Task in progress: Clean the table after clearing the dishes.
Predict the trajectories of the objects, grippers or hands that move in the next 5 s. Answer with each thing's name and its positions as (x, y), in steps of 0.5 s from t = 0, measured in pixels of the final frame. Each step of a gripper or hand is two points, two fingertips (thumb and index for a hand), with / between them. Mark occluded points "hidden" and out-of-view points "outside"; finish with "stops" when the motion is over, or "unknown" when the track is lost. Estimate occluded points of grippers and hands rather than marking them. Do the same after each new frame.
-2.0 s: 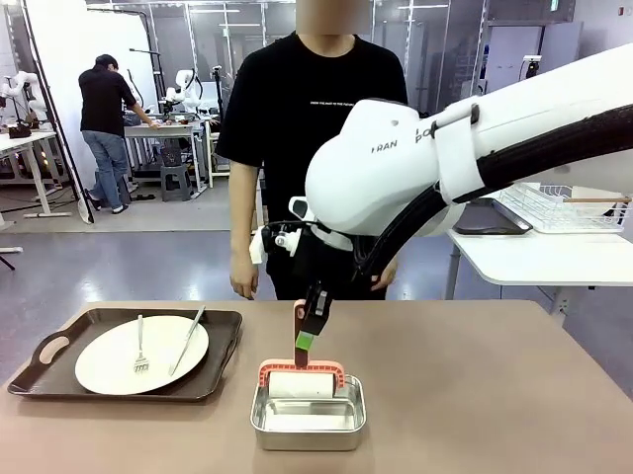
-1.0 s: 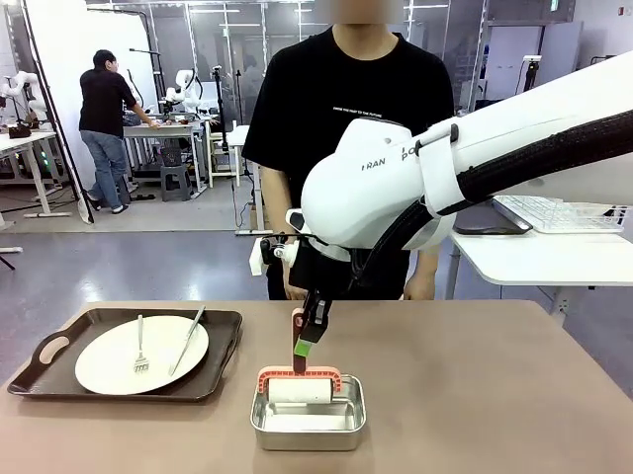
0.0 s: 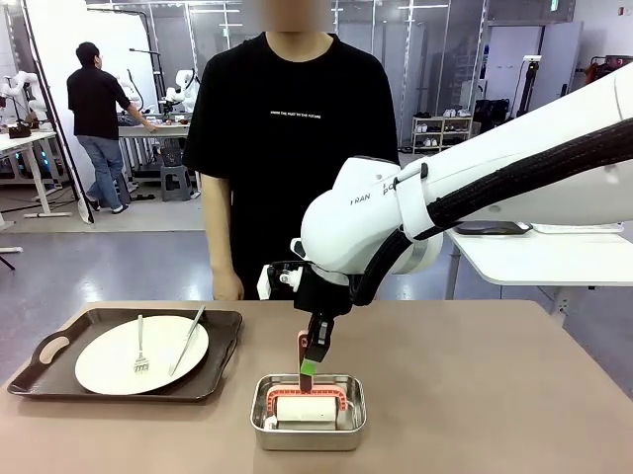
hand on the left: (241, 297)/(235, 306) (245, 297)/(239, 306) (258, 297)/(252, 306) stops
robot's right gripper: (307, 366)/(306, 373) (308, 355)/(306, 365) (315, 346)/(312, 366) (318, 335)/(313, 363) (334, 313)/(327, 342) (393, 290)/(377, 308) (408, 289)/(391, 303) (405, 289)/(388, 303) (405, 291)/(389, 304) (466, 269)/(452, 250) (539, 255)/(529, 221)

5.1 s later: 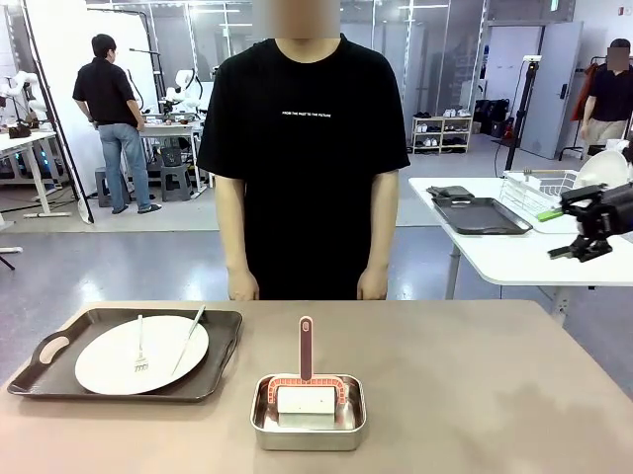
dark brown tray: (129, 355) (129, 355) (129, 355) (129, 355) (139, 349) (207, 319) (344, 282) (418, 238) (478, 203) (479, 207) (479, 211)
white plate: (142, 355) (142, 355) (142, 355) (142, 355) (152, 349) (214, 318) (345, 279) (418, 235) (476, 200) (476, 204) (477, 209)
metal fork: (140, 346) (140, 346) (140, 346) (140, 346) (149, 340) (207, 311) (324, 273) (405, 234) (470, 203) (473, 207) (475, 211)
metal table knife: (187, 341) (187, 341) (187, 341) (187, 341) (195, 336) (248, 307) (359, 267) (412, 226) (455, 194) (457, 199) (459, 204)
hand on the left: (258, 297)/(252, 306) (231, 296)/(224, 303) (204, 295)/(196, 300) (122, 296)/(109, 300) (103, 314)/(82, 313) (159, 292)/(142, 293) (266, 269)/(258, 275) (380, 243)/(370, 249) (470, 223)/(458, 229) (462, 227)/(451, 233) (453, 231)/(443, 237)
hand on the right: (358, 295)/(364, 304) (344, 293)/(349, 301) (330, 291)/(334, 299) (270, 287)/(274, 296) (244, 315)/(252, 323) (283, 293)/(295, 301) (376, 254)/(386, 258) (406, 216)/(407, 221) (429, 186)/(423, 192) (426, 190)/(420, 195) (423, 194)/(417, 197)
robot's left gripper: outside outside outside outside outside outside outside outside outside outside (35, 247)/(37, 263)
robot's right gripper: (551, 253)/(542, 218) (600, 256)/(597, 218) (619, 271)/(620, 232) stops

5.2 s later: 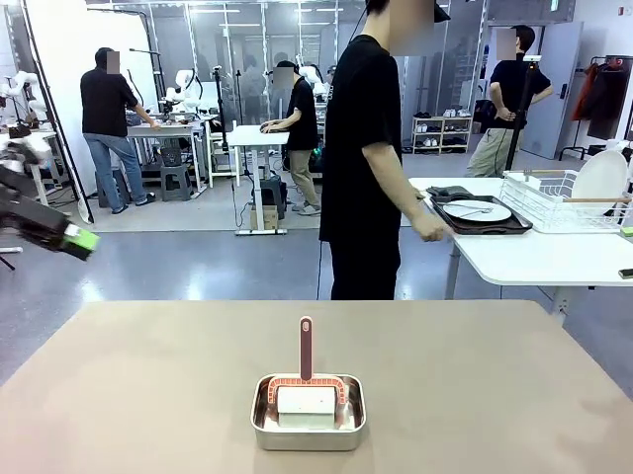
metal table knife: (460, 205) (460, 205) (460, 205) (460, 205) (465, 204) (469, 181) (468, 163) (466, 162) (465, 154) (463, 159) (473, 161)
dark grey cloth: (450, 193) (450, 193) (448, 191) hidden hidden (468, 172) (470, 164) (471, 157) (475, 153) (467, 161) (456, 166)
hand on the left: (450, 232)/(440, 239) (432, 235)/(425, 241) (426, 228)/(421, 235) (448, 210)/(443, 216) (464, 202)/(457, 209) (465, 186)/(460, 195) (464, 169)/(461, 179) (459, 165)/(456, 175) (453, 166)/(449, 175) (455, 165)/(451, 176) (473, 160)/(470, 170)
hand on the right: (422, 196)/(416, 199) (432, 191)/(438, 185) (437, 191)/(447, 184) outside outside (444, 158)/(455, 162) (445, 154)/(458, 157) (451, 150)/(463, 152) (460, 148)/(471, 150) (458, 151)/(469, 156) (447, 152)/(458, 159)
robot's left gripper: (91, 245)/(87, 254) (182, 293)/(174, 292) (234, 320)/(226, 315) (231, 319)/(222, 314) (241, 320)/(234, 311) (273, 312)/(268, 299) (296, 320)/(295, 306) (307, 331)/(308, 316) (315, 339)/(316, 323) (311, 347)/(315, 332) (309, 349)/(313, 333)

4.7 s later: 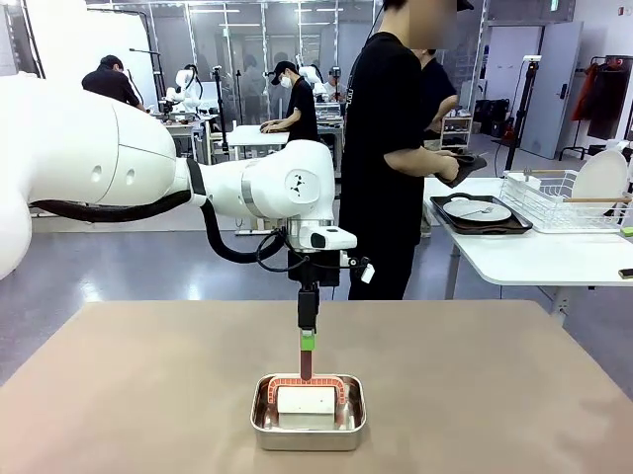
pink lint roller: (307, 380) (307, 380) (307, 380) (307, 380) (307, 380) (307, 380) (307, 380) (304, 372) (303, 348) (297, 332) (298, 332)
metal fork: (476, 212) (476, 212) (476, 212) (476, 212) (476, 212) (476, 210) (476, 206) (463, 180) hidden hidden hidden
metal table knife: (462, 166) (480, 157) (510, 149) (527, 161) (527, 176) stops
dark grey cloth: (461, 168) (452, 164) (451, 162) hidden hidden hidden (444, 163) (450, 169) (456, 169) (457, 169) (451, 155)
hand on the left: (458, 165)/(454, 176) (484, 156)/(481, 166) (511, 148)/(507, 157) (537, 138)/(532, 148) (512, 160)/(506, 171) (492, 180)/(486, 190) (475, 199)/(469, 208) (463, 175)/(458, 185) (458, 165)/(454, 175) (458, 162)/(454, 173) (463, 157)/(458, 168)
hand on the right: (454, 154)/(465, 160) (443, 150)/(453, 158) outside outside outside outside outside outside outside outside (443, 147)/(451, 153)
robot's left gripper: (309, 349)/(313, 333) (309, 349)/(312, 332) (304, 352)/(306, 334) (305, 352)/(307, 335) (305, 353)/(306, 340) (311, 348)/(312, 343) (310, 350)/(311, 346) (309, 348)/(309, 343) (308, 319)/(308, 314) (302, 300)/(301, 295) (303, 300)/(302, 295)

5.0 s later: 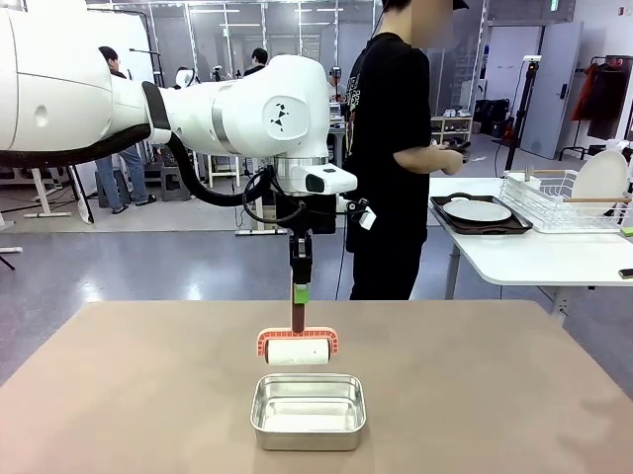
pink lint roller: (298, 332) (298, 325) (284, 313) (262, 299) (234, 300) (231, 316) (234, 324) (234, 330) (233, 335) (232, 340) (234, 340)
metal fork: hidden hidden (476, 158) (497, 163) (523, 173) (528, 145) (526, 165) (525, 174) stops
dark grey cloth: (451, 155) (457, 167) (451, 166) (448, 165) (445, 163) (440, 164) (437, 165) (447, 173) (466, 185) (485, 197) (473, 190)
hand on the left: (463, 157)/(458, 168) (461, 161)/(457, 173) (483, 156)/(479, 166) (500, 159)/(494, 169) (527, 174)/(521, 182) (537, 143)/(529, 152) (531, 152)/(525, 161) (517, 162)/(514, 171) (500, 172)/(499, 183) (482, 182)/(485, 196) (472, 179)/(477, 193)
hand on the right: (443, 147)/(451, 153) outside outside outside outside outside outside outside outside (446, 199)/(442, 204) (443, 193)/(441, 199)
robot's left gripper: (303, 300)/(302, 295) (302, 297)/(301, 292) (289, 286)/(285, 281) (263, 271)/(255, 268) (231, 274)/(222, 274) (226, 291)/(216, 292) (226, 297)/(216, 299) (224, 307)/(215, 309) (223, 315)/(213, 317) stops

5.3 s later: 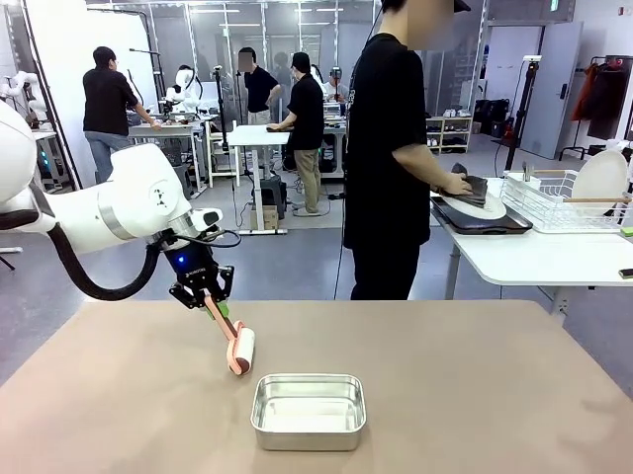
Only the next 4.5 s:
pink lint roller: (235, 340) (235, 340) (234, 340) (223, 342) (198, 344) (166, 347) (130, 349) (83, 351) (61, 353) (45, 350)
white plate: (473, 202) (473, 193) (472, 187) (471, 184) (470, 184) (470, 184) (469, 186) (469, 185) (476, 159) (479, 149)
dark grey cloth: (466, 186) (480, 191) (471, 187) (473, 180) (475, 188) (462, 186) (461, 176) (481, 199) (472, 174) (457, 163)
hand on the left: (466, 177)/(472, 192) (477, 185)/(489, 197) (467, 182)/(479, 193) (469, 176)/(480, 185) (472, 182)/(483, 193) (459, 178)/(469, 192) (459, 171)/(469, 182) (478, 189)/(490, 203) (477, 160)/(478, 176) (479, 151)/(473, 162)
hand on the right: (441, 190)/(440, 197) (440, 184)/(444, 192) (439, 179)/(444, 187) (437, 178)/(443, 185) (437, 178)/(443, 185) (436, 177)/(443, 185) (434, 179)/(441, 187) (435, 178)/(442, 186) (441, 160)/(449, 166) (444, 150)/(452, 156)
robot's left gripper: (225, 314)/(216, 317) (225, 315)/(216, 318) (225, 315)/(216, 318) (214, 317)/(206, 320) (187, 320)/(178, 324) (154, 324)/(145, 327) (113, 326)/(104, 329) (70, 327)/(60, 329) (45, 328)/(33, 329) (40, 329)/(28, 330)

